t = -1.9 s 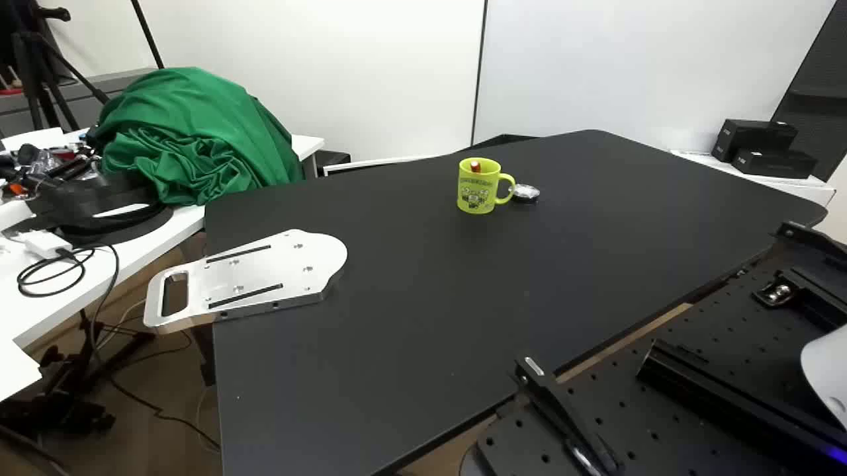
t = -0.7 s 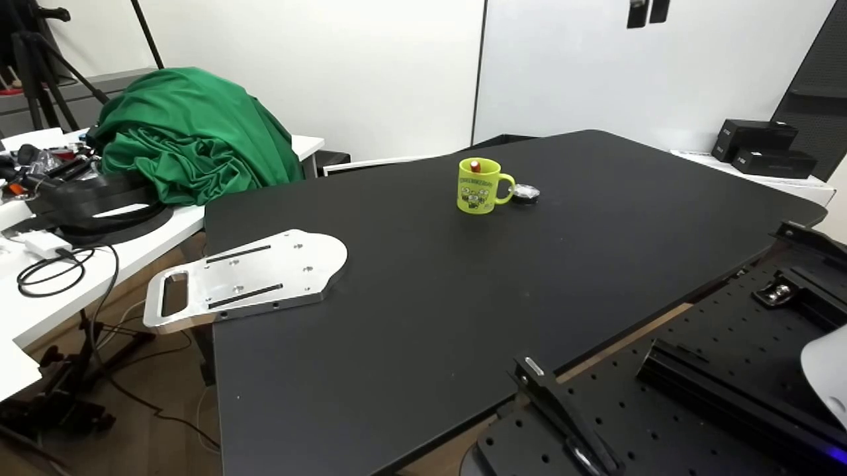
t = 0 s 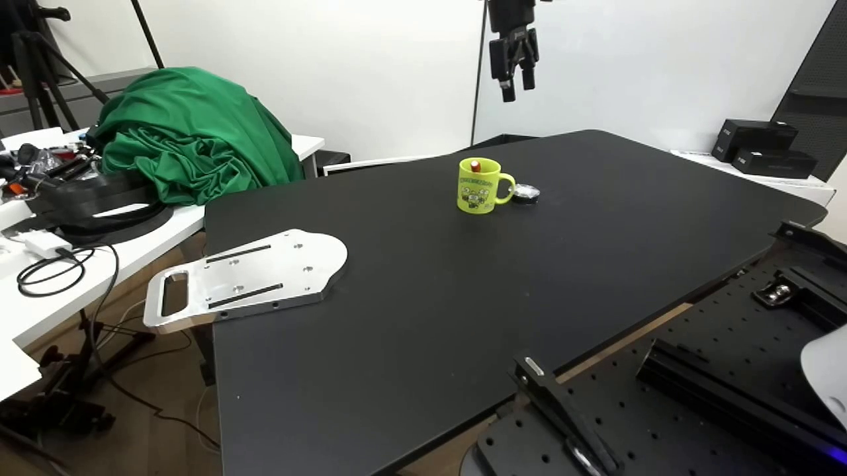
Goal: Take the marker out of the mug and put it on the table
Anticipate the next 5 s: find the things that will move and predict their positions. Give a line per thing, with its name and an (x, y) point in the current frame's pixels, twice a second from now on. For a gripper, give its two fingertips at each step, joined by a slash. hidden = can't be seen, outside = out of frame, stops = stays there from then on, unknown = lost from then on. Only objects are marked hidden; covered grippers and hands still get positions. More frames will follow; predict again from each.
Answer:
gripper: (528, 88)/(510, 100) (489, 114)/(471, 126) (484, 116)/(466, 127) (484, 123)/(465, 133) (480, 142)/(462, 152) (482, 156)/(464, 167) (482, 156)/(464, 167) (491, 154)/(471, 165) (495, 144)/(470, 160) (490, 143)/(464, 160) (489, 143)/(463, 160)

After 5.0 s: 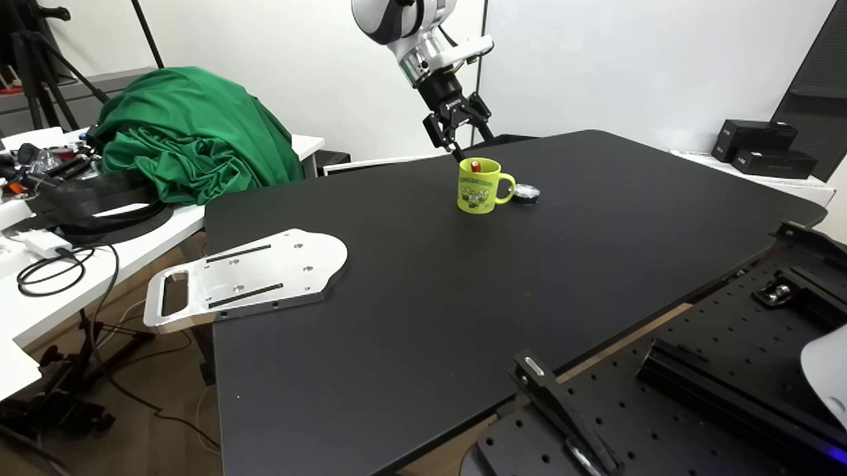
grey marker with red cap: (475, 184) (475, 184) (476, 184) (477, 184) (477, 185) (475, 186) (476, 186) (477, 172) (479, 135) (478, 124) (475, 124)
gripper: (489, 143)/(463, 160) (488, 148)/(462, 166) (485, 157)/(468, 168) (482, 162)/(478, 165) (486, 164)/(477, 170) (492, 162)/(475, 173) (489, 170)/(482, 174) (489, 157)/(482, 160) (491, 122)/(485, 124) (501, 103)/(495, 104) (483, 117)/(478, 119)

